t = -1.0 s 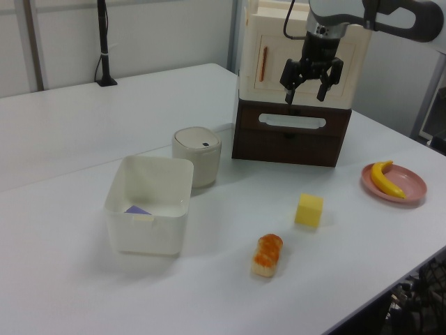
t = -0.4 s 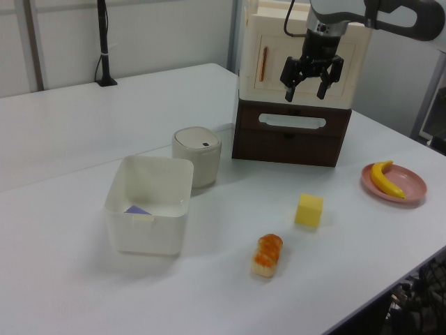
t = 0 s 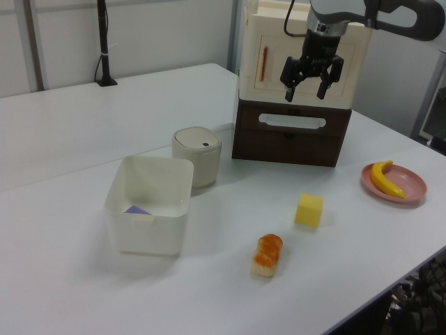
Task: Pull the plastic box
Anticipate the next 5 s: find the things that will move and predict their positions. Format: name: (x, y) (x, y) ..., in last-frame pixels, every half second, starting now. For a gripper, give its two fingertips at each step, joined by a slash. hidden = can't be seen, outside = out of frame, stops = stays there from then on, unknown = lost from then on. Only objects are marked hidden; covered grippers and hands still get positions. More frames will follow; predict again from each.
white plastic box: (149, 204) (149, 204) (149, 204) (149, 204) (149, 204) (149, 204) (149, 204) (149, 204) (150, 205) (153, 206) (162, 208)
gripper: (319, 98)/(290, 101) (319, 98)/(290, 101) (318, 98)/(289, 101) (318, 99)/(288, 101) (309, 99)/(284, 106) (257, 118)/(246, 133) (202, 146)/(193, 164) (184, 170)/(177, 190) (182, 177)/(177, 199) (187, 187)/(187, 210) (195, 189)/(195, 212)

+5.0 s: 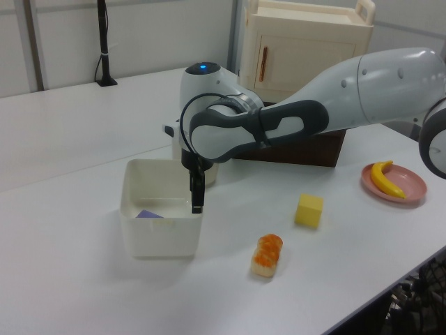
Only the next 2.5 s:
white plastic box: (162, 208) (189, 204) (208, 202) stops
gripper: (195, 189)/(196, 212) (217, 184)/(220, 206) (237, 176)/(242, 197) (233, 156)/(229, 177) (257, 124)/(232, 134) (316, 105)/(283, 105)

